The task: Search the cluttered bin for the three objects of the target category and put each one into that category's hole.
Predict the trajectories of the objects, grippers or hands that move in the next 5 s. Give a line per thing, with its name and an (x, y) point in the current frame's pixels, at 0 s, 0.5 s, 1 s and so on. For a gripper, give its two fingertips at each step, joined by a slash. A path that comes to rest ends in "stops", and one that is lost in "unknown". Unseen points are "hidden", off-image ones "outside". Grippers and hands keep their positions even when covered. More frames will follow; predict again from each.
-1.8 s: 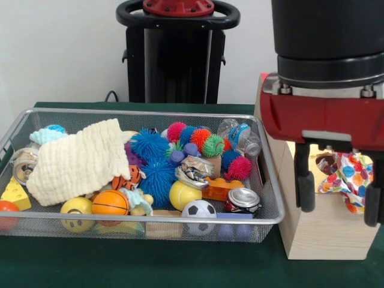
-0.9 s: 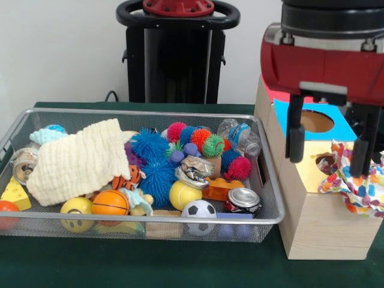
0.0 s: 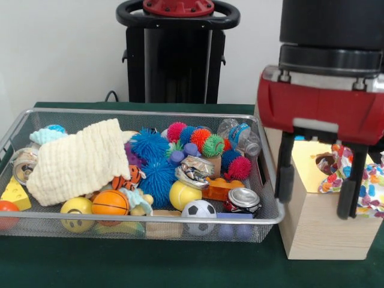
gripper: (327, 215)/(281, 203) (326, 223)/(283, 211) (331, 215)/(289, 202) (337, 207)/(295, 193) (333, 202)/(294, 186) (330, 204)/(296, 186) (331, 203)/(298, 185) (317, 199)/(285, 180) (302, 165)/(274, 144) (317, 164)/(285, 143) (338, 207)/(295, 184)

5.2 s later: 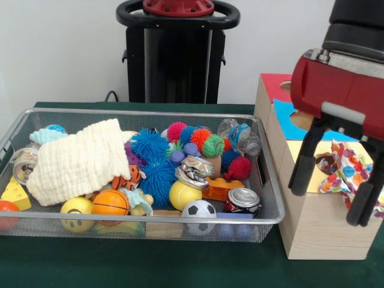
gripper: (338, 214)/(294, 191) (355, 208)/(311, 188) (379, 197)/(334, 179) outside/(363, 156) outside outside/(347, 170) (344, 201)/(302, 183) (336, 206)/(294, 188) (346, 210)/(304, 192) (351, 205)/(308, 187) (338, 208)/(298, 190)

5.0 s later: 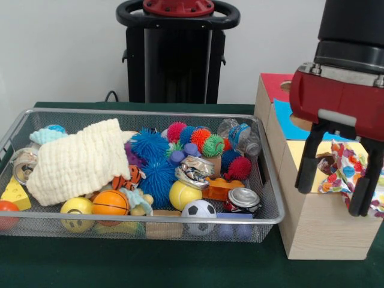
gripper: (339, 207)/(299, 190) (330, 210)/(292, 193) (339, 215)/(300, 198) (323, 208)/(287, 192) (301, 198)/(269, 182) (299, 189)/(269, 175) (308, 174)/(278, 160) (326, 167)/(295, 155) (341, 172)/(309, 161) (356, 192)/(325, 180) (368, 197)/(338, 186)

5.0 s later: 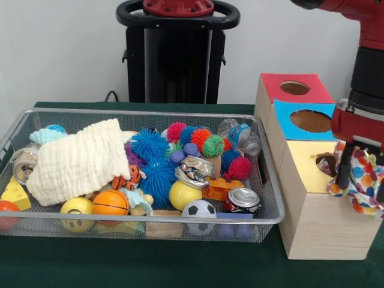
crumpled polka-dot paper: (361, 180) (366, 178) (366, 179) (367, 190) (368, 193) (368, 193) (362, 183) (354, 152) (334, 125) (323, 117) (315, 109)
gripper: (372, 196)/(341, 185) (383, 194)/(353, 183) (382, 194)/(352, 183) (360, 192)/(360, 192) (362, 188)/(362, 188) (363, 185)/(363, 185) (355, 150)/(355, 150) (335, 110)/(335, 110) (314, 86)/(314, 86) (304, 68)/(304, 68) (298, 66)/(298, 66)

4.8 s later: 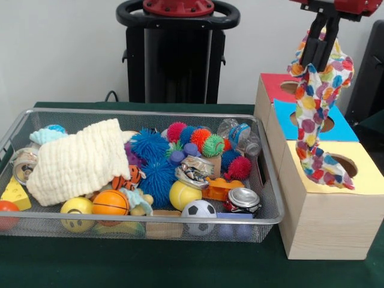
crumpled polka-dot paper: (319, 110) (308, 107) (305, 111) (303, 116) (307, 122) (305, 131) (270, 133) (225, 160) (223, 163) stops
gripper: (303, 65)/(303, 65) (292, 67)/(292, 67) (288, 72)/(288, 72) (291, 84)/(291, 84) (310, 90)/(310, 90) (322, 99)/(322, 99) (320, 116)/(320, 116) (312, 140)/(312, 140) (307, 150)/(307, 150) (304, 144)/(293, 138) (263, 131)/(241, 119)

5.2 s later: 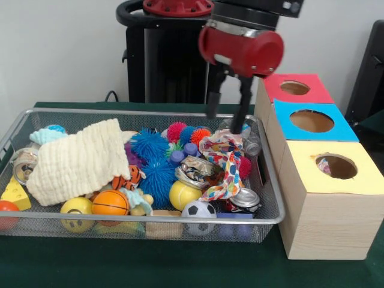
crumpled polka-dot paper: (223, 163) (223, 163) (223, 163) (223, 163) (223, 163) (225, 163) (238, 161) (240, 157) (247, 158) stops
gripper: (208, 127)/(190, 116) (157, 136)/(142, 125) (179, 149)/(163, 138) (207, 174)/(188, 163) (235, 189)/(215, 178) (253, 191)/(234, 181) (262, 176)/(245, 167) (250, 154)/(233, 145) (233, 136)/(217, 126) (216, 115)/(200, 106) (210, 15)/(193, 13)

